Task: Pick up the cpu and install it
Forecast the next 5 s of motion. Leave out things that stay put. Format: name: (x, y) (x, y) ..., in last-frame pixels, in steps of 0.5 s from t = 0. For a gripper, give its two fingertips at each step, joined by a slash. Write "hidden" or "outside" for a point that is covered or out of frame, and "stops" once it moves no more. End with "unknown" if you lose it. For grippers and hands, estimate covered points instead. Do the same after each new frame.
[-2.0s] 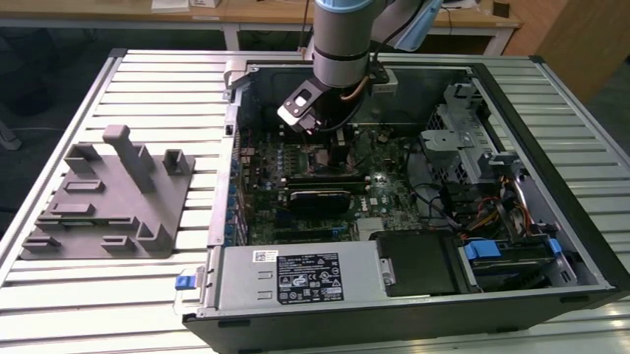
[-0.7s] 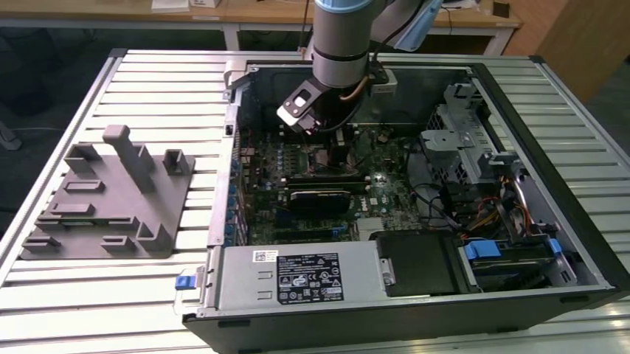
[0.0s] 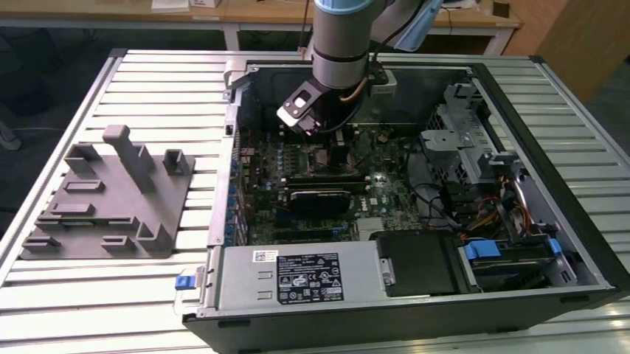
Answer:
gripper: (332, 168)/(328, 151) (332, 169)/(328, 149) (332, 167)/(328, 147) (332, 164)/(329, 144) (332, 164)/(329, 144) (332, 162)/(329, 146) (331, 159)/(330, 150) (331, 155)/(330, 153) stops

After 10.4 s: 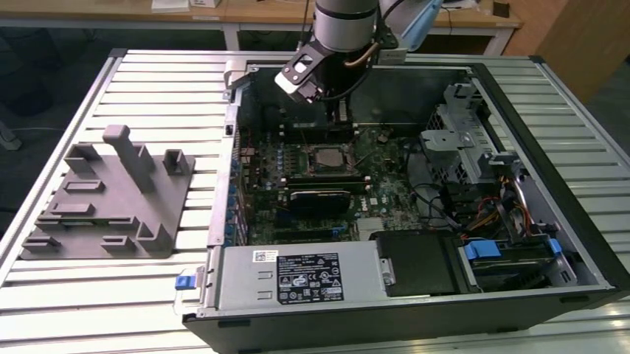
gripper: (332, 136)/(332, 136) (333, 135)/(333, 134) (333, 134)/(333, 134) (333, 133)/(333, 133) (333, 131)/(333, 131) (333, 130)/(333, 130) (334, 128)/(334, 128) (334, 125)/(334, 125) (334, 123)/(334, 123) stops

